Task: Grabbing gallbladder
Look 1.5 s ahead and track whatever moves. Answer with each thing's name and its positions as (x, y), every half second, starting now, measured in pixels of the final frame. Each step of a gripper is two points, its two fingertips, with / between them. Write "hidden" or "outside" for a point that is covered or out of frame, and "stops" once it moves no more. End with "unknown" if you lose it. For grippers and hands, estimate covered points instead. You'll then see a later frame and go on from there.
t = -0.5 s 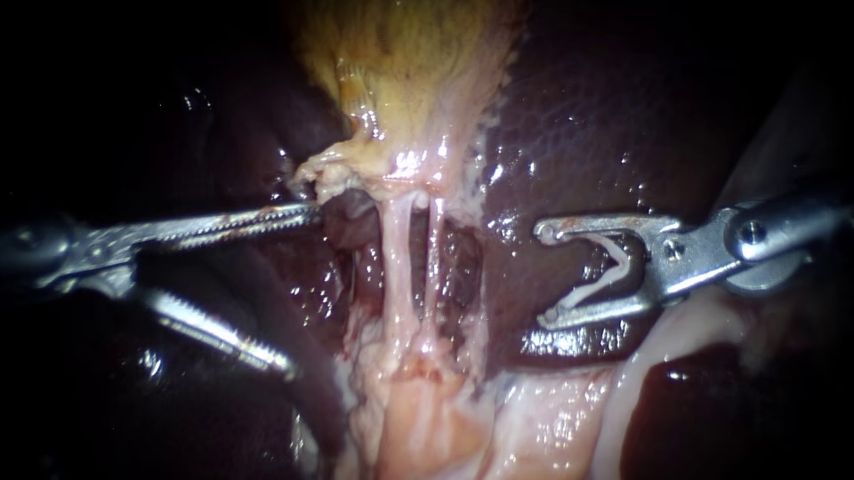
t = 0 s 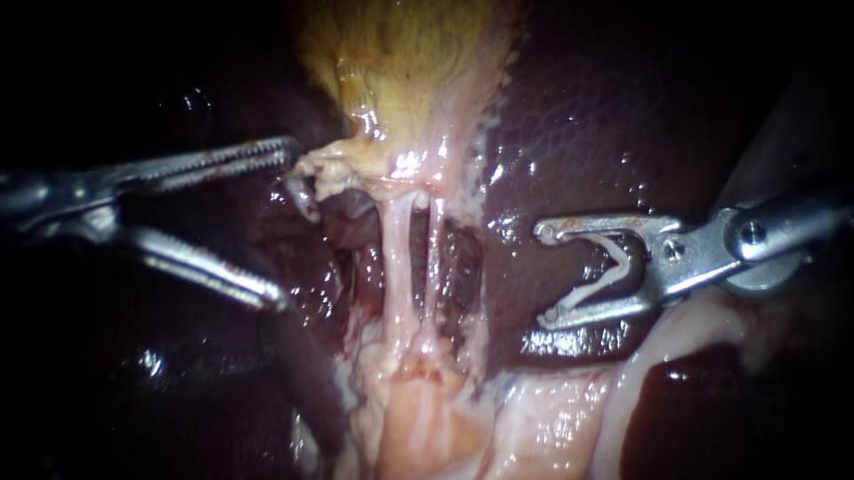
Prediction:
left gripper: (295, 147)/(283, 303) (348, 129)/(348, 233) (350, 149)/(350, 203) (352, 165)/(351, 179)

